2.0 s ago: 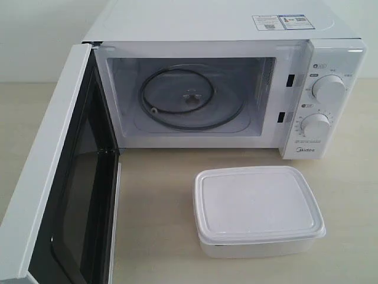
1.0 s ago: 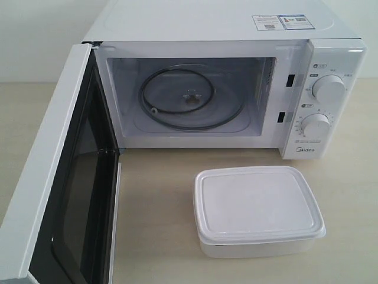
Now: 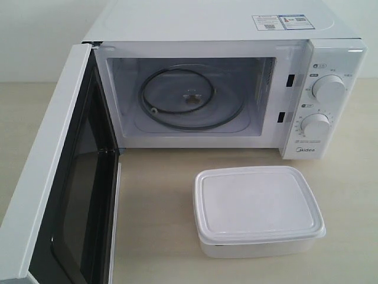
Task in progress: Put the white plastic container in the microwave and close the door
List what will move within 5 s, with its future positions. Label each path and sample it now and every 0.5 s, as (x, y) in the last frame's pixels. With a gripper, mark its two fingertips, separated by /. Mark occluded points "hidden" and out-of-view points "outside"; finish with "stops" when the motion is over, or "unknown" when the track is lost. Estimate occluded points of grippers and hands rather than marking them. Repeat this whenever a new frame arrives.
white plastic container: (258, 210) (258, 210) (258, 210) (258, 210) (258, 210) (258, 210) (258, 210) (258, 210) (258, 210) (258, 210) (250, 199)
robot's right gripper: outside outside outside outside outside outside (290, 162)/(290, 162) (305, 181)/(305, 181) (282, 221)/(282, 221) (280, 254)/(280, 254) (296, 204)/(296, 204)

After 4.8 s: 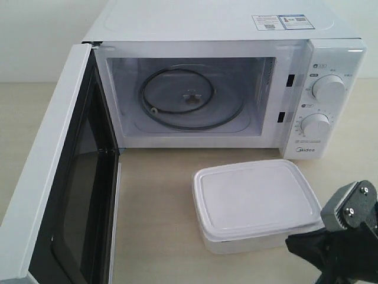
white plastic container: (257, 205) (241, 189) (231, 186) (231, 186) (232, 186) (232, 186) (231, 186) (230, 186) (223, 183) (197, 190) (184, 157)
robot's right gripper: (290, 241)/(290, 241) (297, 176)/(297, 176) (290, 160)/(290, 160) (307, 193)/(308, 193) (297, 200)/(297, 200) (277, 181)/(283, 201) (271, 177)/(280, 197) (256, 182)/(266, 201) (257, 188)/(261, 196) (230, 197)/(234, 203) (210, 179)/(213, 183)

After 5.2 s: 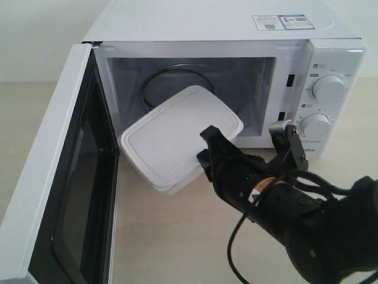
white plastic container: (181, 140) (190, 106) (200, 96) (207, 92) (195, 95) (191, 96) (192, 96) (192, 96) (191, 95) (190, 94) (189, 93)
robot's right gripper: (203, 156)/(206, 161) (201, 119)/(204, 124) (206, 109)/(207, 114) (211, 99)/(212, 104) (200, 94)/(202, 99) (191, 87)/(200, 102) (164, 95)/(180, 106) (159, 134)/(159, 134) (183, 153)/(183, 153) (176, 144)/(176, 144) (166, 116)/(166, 116)

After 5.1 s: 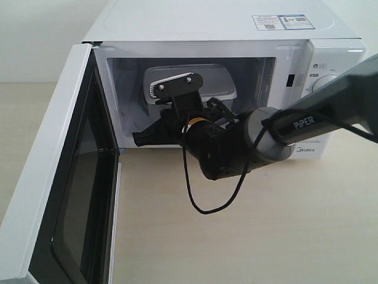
robot's right gripper: (163, 115)/(163, 115) (173, 115)/(173, 115) (253, 158)/(253, 158) (362, 130)/(362, 130) outside outside outside outside outside stops

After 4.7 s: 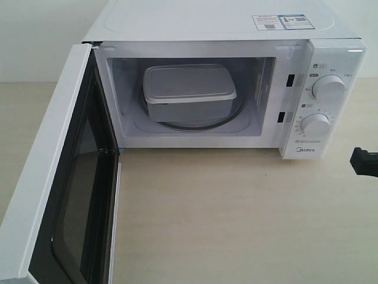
microwave door: (68, 185) (68, 185) (68, 185) (68, 185) (68, 185) (68, 185) (68, 185) (68, 185) (68, 185) (71, 185) (85, 187)
robot's left gripper: outside outside outside outside outside outside outside (1, 165)/(2, 166) (10, 185)/(12, 187) (18, 179)/(20, 180) (46, 167)/(48, 168)

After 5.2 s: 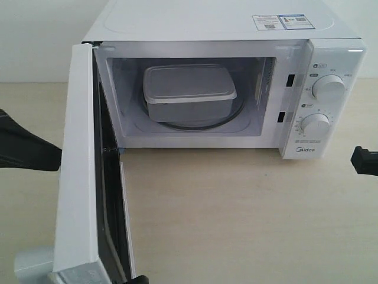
microwave door: (93, 188) (127, 186) (167, 173) (187, 151) (191, 137) (195, 123) (198, 111) (198, 106) stops
robot's left gripper: (62, 161)/(63, 161) (85, 143)/(86, 144) (133, 146)/(135, 147) (164, 110)/(166, 110) (166, 88)/(168, 89) (168, 93)/(170, 94) (174, 80)/(176, 81) (172, 78)/(174, 78) (172, 78)/(174, 78) (170, 79)/(172, 80) (142, 51)/(145, 52)
robot's right gripper: outside outside outside (366, 84)/(366, 84) (320, 71)/(321, 71) (267, 60)/(268, 60) (271, 93)/(271, 93) (269, 101)/(269, 101) (253, 85)/(253, 85) (267, 79)/(267, 79) (278, 78)/(278, 78)

